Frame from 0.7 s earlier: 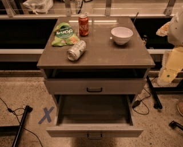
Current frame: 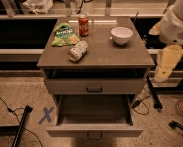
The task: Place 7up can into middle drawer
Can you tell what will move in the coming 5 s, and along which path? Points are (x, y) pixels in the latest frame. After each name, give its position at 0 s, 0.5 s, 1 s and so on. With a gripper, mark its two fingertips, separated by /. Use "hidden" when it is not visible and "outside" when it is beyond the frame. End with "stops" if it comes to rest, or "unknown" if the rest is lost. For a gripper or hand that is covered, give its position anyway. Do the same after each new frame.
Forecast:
robot gripper with yellow fingers: (149, 33)/(158, 80) (133, 32)/(147, 75) (117, 31)/(137, 69) (98, 34)/(125, 66) (74, 46)/(110, 67) (64, 52)/(103, 64) (60, 52)/(100, 60) (61, 51)/(98, 61) (65, 51)/(92, 60) (69, 52)/(86, 58) (70, 50)/(85, 57)

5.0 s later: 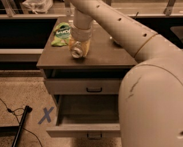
silver 7up can: (79, 48) (80, 57) (82, 65) (94, 87) (114, 128) (113, 130) (112, 122) (111, 112) (111, 111) (110, 111) (108, 110)
robot gripper with yellow fingers: (70, 50)/(85, 57) (70, 56)/(87, 67) (70, 61)/(89, 78) (82, 79)/(101, 101) (104, 119)/(118, 142) (103, 122)/(116, 143) (104, 114)/(114, 133) (105, 105)/(112, 122) (106, 105)/(110, 120) (106, 105)/(108, 118) (106, 103)/(104, 116)

